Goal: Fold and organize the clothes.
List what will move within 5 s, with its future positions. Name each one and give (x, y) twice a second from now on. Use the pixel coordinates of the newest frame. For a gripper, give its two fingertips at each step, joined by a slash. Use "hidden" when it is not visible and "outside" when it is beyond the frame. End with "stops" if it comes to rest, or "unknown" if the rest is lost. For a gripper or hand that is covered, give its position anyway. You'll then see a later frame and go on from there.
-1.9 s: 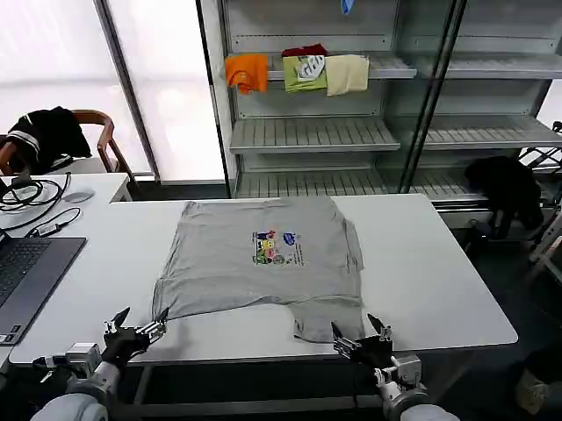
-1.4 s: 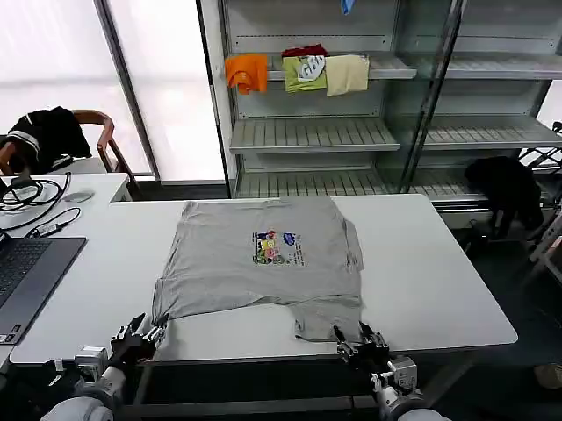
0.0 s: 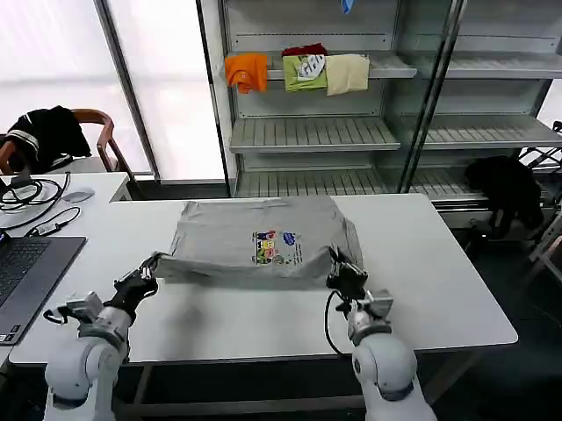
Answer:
gray printed shirt: (264, 242) (263, 239) (263, 237) (263, 237) (263, 237) (263, 237) (263, 237) (263, 238) (262, 248) (260, 266) (257, 284)
robot's left gripper: (157, 251)/(157, 251) (164, 242)/(165, 242) (158, 244)/(184, 240) (158, 248)/(186, 245) (162, 265)/(190, 265) (166, 271)/(183, 270) (174, 273)/(175, 273) (174, 270)/(174, 270) (166, 274)/(166, 274) (159, 310)/(159, 310) (127, 338)/(162, 330)
robot's right gripper: (328, 231)/(328, 231) (321, 216)/(321, 216) (315, 211)/(342, 209) (318, 220)/(344, 218) (325, 246)/(352, 244) (352, 255)/(352, 255) (349, 257)/(349, 257) (349, 259)/(349, 259) (347, 269)/(347, 269) (359, 292)/(359, 292) (344, 319)/(376, 315)

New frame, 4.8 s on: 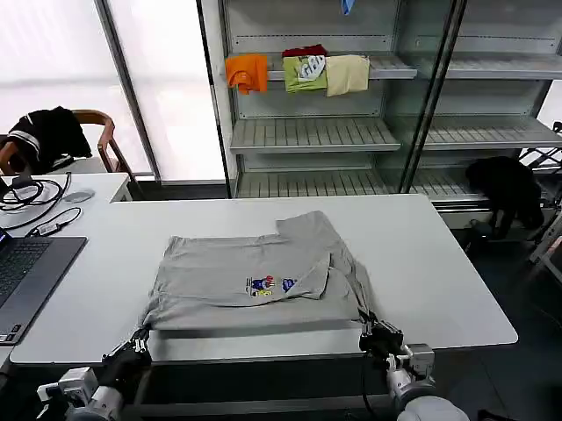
gray printed shirt: (258, 279) (256, 292) (256, 292) (256, 292) (255, 292) (254, 292) (253, 291) (253, 291) (252, 290) (250, 289) (249, 298)
robot's left gripper: (148, 325)/(149, 325) (110, 341)/(147, 330) (105, 303)/(143, 295) (149, 251)/(179, 249) (163, 234)/(190, 235) (156, 239)/(182, 239) (171, 244)/(171, 244) (174, 246)/(174, 246) (175, 234)/(175, 234) (169, 229)/(169, 229) (157, 250)/(157, 250)
robot's right gripper: (360, 308)/(360, 308) (350, 317)/(383, 314) (345, 274)/(378, 272) (316, 224)/(344, 220) (322, 219)/(346, 216) (317, 219)/(341, 216) (322, 224)/(322, 224) (316, 228)/(316, 228) (311, 217)/(311, 217) (308, 218)/(308, 218) (314, 245)/(314, 245)

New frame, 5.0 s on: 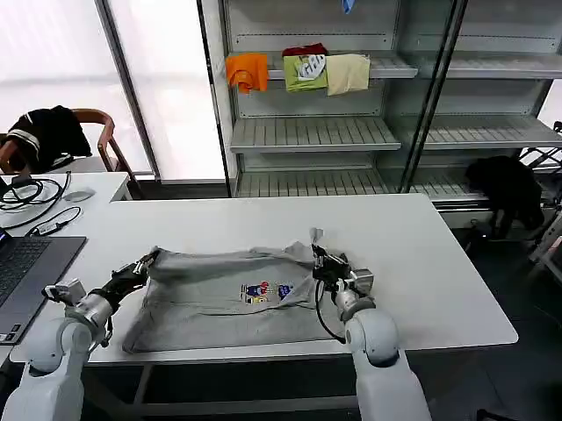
gray printed shirt: (249, 298) (249, 305) (249, 310) (249, 310) (249, 310) (249, 310) (244, 309) (214, 306) (167, 302) (171, 303) (187, 306)
robot's left gripper: (157, 250)/(157, 250) (152, 268)/(152, 268) (155, 280)/(155, 280) (142, 285)/(167, 287) (139, 294)/(156, 294) (150, 306)/(150, 306) (154, 304)/(154, 304) (84, 281)/(84, 281) (57, 256)/(57, 256) (166, 259)/(166, 259) (203, 266)/(235, 278)
robot's right gripper: (314, 245)/(314, 245) (329, 265)/(329, 265) (339, 280)/(339, 280) (333, 284)/(362, 279) (342, 253)/(374, 249) (338, 237)/(369, 234) (342, 238)/(373, 236) (336, 239)/(367, 237) (336, 246)/(367, 243) (345, 252)/(376, 250) (346, 254)/(377, 252)

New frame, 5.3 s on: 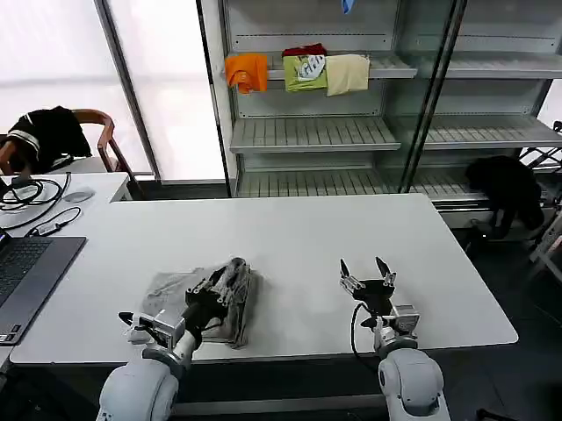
gray printed shirt: (197, 307) (197, 307) (197, 307) (198, 307) (199, 306) (186, 302) (115, 279) (45, 257) (97, 263) (180, 275) (218, 278)
robot's left gripper: (216, 266)/(248, 277) (193, 253)/(227, 262) (128, 279)/(160, 280) (126, 296)/(156, 294) (151, 302)/(151, 302) (159, 304)/(160, 304) (109, 278)/(109, 278) (8, 222)/(10, 222) (126, 263)/(127, 264) (225, 266)/(226, 266) (254, 255)/(282, 266)
robot's right gripper: (342, 254)/(373, 252) (338, 256)/(368, 253) (333, 255)/(363, 251) (329, 256)/(358, 253) (330, 258)/(359, 255) (333, 258)/(363, 255) (336, 259)/(365, 256) (331, 262)/(360, 259) (346, 270)/(375, 268) (346, 267)/(376, 265) (325, 266)/(354, 263)

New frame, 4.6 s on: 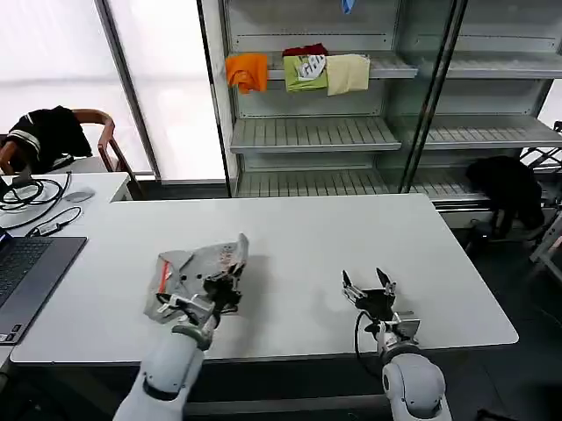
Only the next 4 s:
gray printed shirt: (197, 278) (223, 278) (223, 278) (223, 278) (235, 280) (255, 283) (276, 286) stops
robot's left gripper: (227, 257)/(254, 270) (254, 252)/(282, 262) (187, 226)/(218, 230) (143, 246)/(175, 245) (130, 260)/(161, 257) (127, 267)/(159, 265) (131, 267)/(162, 264) (143, 277)/(174, 274) (152, 280)/(183, 278)
robot's right gripper: (344, 266)/(373, 263) (316, 266)/(344, 264) (272, 267)/(277, 267) (268, 277)/(268, 277) (284, 281)/(284, 281) (309, 284)/(335, 288) (334, 287)/(363, 287) (369, 281)/(401, 277) (376, 271)/(407, 265)

